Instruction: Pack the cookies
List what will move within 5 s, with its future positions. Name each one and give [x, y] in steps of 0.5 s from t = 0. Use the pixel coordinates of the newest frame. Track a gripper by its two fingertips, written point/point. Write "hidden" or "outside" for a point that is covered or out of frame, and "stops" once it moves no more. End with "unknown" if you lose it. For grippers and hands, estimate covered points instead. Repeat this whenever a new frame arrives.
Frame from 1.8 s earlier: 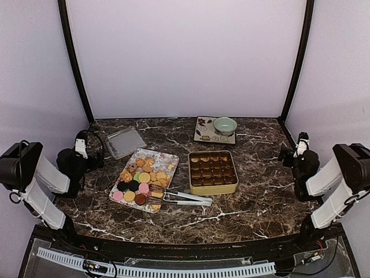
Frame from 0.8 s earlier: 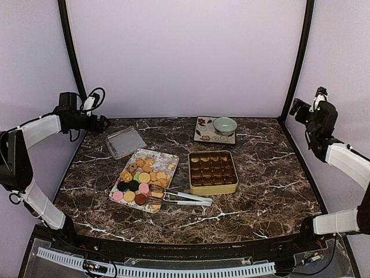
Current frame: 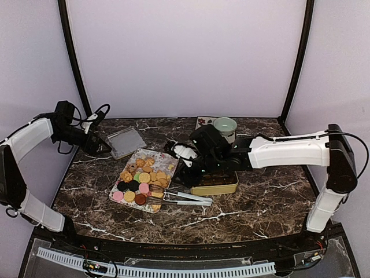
metal tongs with white handles: [179, 197] [179, 197] [179, 198] [177, 196] [167, 184] [159, 180] [152, 180] [155, 170] [151, 121] [152, 109] [153, 106]
robot's left gripper: [102, 141]/[111, 149] [100, 144]/[107, 155] [101, 149]/[107, 160] [103, 150]/[107, 160] [120, 161]/[117, 177] [127, 169]/[123, 183] [129, 173]/[128, 179] [129, 177]/[129, 177] [133, 131]/[133, 131] [134, 119]/[134, 119] [133, 117]/[133, 117]
robot's right gripper: [173, 179]/[180, 168] [165, 190]/[170, 180] [172, 195]/[174, 190] [179, 198]/[179, 198] [166, 181]/[166, 181] [156, 175]/[156, 175] [150, 177]/[150, 177] [143, 173]/[154, 158] [191, 112]/[199, 111] [171, 109]/[173, 110] [158, 97]/[159, 98]

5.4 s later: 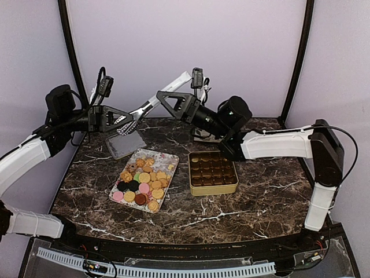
metal tongs with white handles: [153, 105] [154, 113] [154, 115] [154, 115] [154, 115] [157, 118] [159, 122] [148, 130] [141, 137] [140, 136] [137, 132]
robot's left gripper: [133, 117]/[133, 117] [132, 125]/[132, 125] [131, 127]/[131, 127] [131, 129]/[131, 129] [131, 128]/[131, 128] [130, 127]/[130, 127] [131, 126]/[130, 127] [126, 123]/[127, 124] [134, 119]/[134, 122] [132, 135]/[130, 138] [137, 121]/[140, 124]
robot's right gripper: [157, 93]/[157, 95] [165, 99]/[162, 102] [152, 108]/[149, 109] [161, 108]/[159, 109] [166, 104]/[164, 104] [163, 108]/[163, 107] [166, 106]/[167, 106] [162, 110]/[164, 110] [141, 129]/[145, 128] [145, 121]/[149, 121] [140, 121]/[144, 120]

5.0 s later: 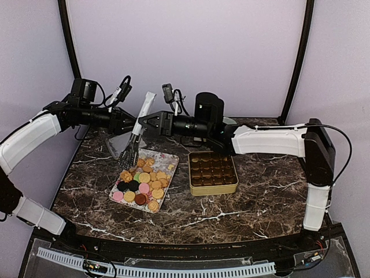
metal tongs with white handles: [137, 131] [134, 134] [133, 138] [134, 143] [132, 143] [124, 149] [120, 160] [120, 160] [121, 161] [123, 164] [125, 158]
robot's left gripper: [138, 121]/[141, 125] [137, 121]/[141, 126] [137, 121]/[142, 129] [139, 123]/[143, 132] [133, 115]/[141, 130] [111, 93]/[123, 111] [117, 117]/[125, 129] [106, 154]/[115, 157] [110, 171]/[116, 171] [113, 169]/[114, 169] [115, 162]/[115, 162]
robot's right gripper: [139, 121]/[143, 120] [136, 126]/[141, 125] [132, 130]/[138, 129] [131, 133]/[136, 132] [133, 132]/[137, 132] [135, 121]/[140, 120] [143, 125]/[149, 125] [149, 138]/[158, 137] [149, 138]/[160, 136] [148, 135]/[159, 133] [150, 137]/[162, 135]

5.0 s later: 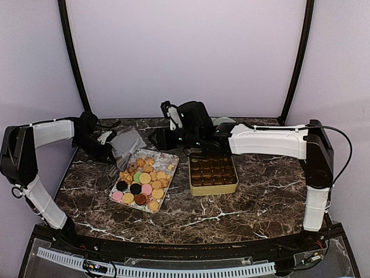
metal tongs with white handles: [125, 159] [135, 137] [140, 115] [141, 120] [142, 125] [142, 129] [144, 125] [144, 125] [146, 126] [153, 128] [167, 128]
robot's left gripper: [115, 163]/[115, 163] [125, 144]/[125, 144] [130, 126]/[130, 126] [130, 130]/[130, 130] [130, 135]/[130, 135] [129, 138]/[129, 138] [129, 138]/[129, 138] [130, 137]/[130, 137] [131, 137]/[130, 139] [112, 132]/[117, 137] [105, 177]/[108, 185]
robot's right gripper: [150, 137]/[162, 135] [159, 135]/[175, 135] [166, 116]/[167, 117] [157, 108]/[157, 108] [150, 110]/[150, 110] [153, 112]/[151, 113] [151, 116]/[148, 118] [147, 113]/[145, 115] [146, 115]/[145, 116] [150, 116]/[153, 117] [161, 121]/[166, 120]

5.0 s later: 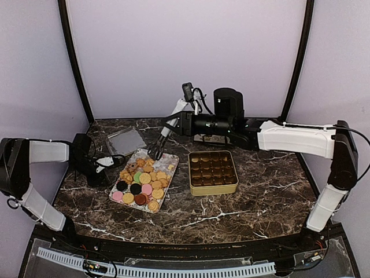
metal tongs with white handles: [168, 128] [175, 131] [179, 134] [168, 148] [161, 154] [158, 158] [160, 166] [156, 178] [148, 182] [143, 183] [144, 185]
floral tray of assorted cookies: [145, 180] [150, 181] [156, 182] stops
round yellow cookie: [128, 198] [138, 201] [148, 205] stops
robot's left gripper: [106, 177]/[108, 185] [120, 181]/[121, 190] [123, 171]/[125, 182] [107, 163]/[111, 172] [105, 163]/[111, 170] [104, 162]/[110, 170] [104, 162]/[110, 170] [104, 162]/[110, 169] stops
robot's right gripper: [161, 121]/[166, 120] [171, 122]/[176, 121] [173, 127]/[178, 126] [158, 143]/[163, 141] [153, 148]/[160, 144] [148, 151]/[156, 146] [150, 161]/[158, 155] [147, 174]/[156, 167] [135, 173]/[143, 166] [134, 182]/[142, 175] [135, 185]/[143, 177]

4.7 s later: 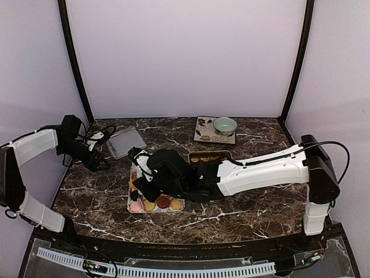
metal tongs with white handles: [143, 184] [145, 186] [145, 184] [150, 161] [176, 140] [193, 135] [196, 133] [195, 136] [197, 135] [200, 132] [201, 132]
round yellow cookie: [149, 205] [149, 205] [150, 205] [152, 184] [175, 164] [191, 157] [194, 155] [196, 158] stops
robot's right gripper: [134, 183]/[142, 175] [136, 186]/[145, 177] [137, 183]/[144, 177] [138, 152]/[145, 148] [170, 135]/[178, 131] [190, 126]/[197, 123] [190, 126]/[198, 123] [189, 127]/[199, 123] [192, 127]/[200, 124] [193, 121]/[201, 119] [196, 120]/[202, 118]

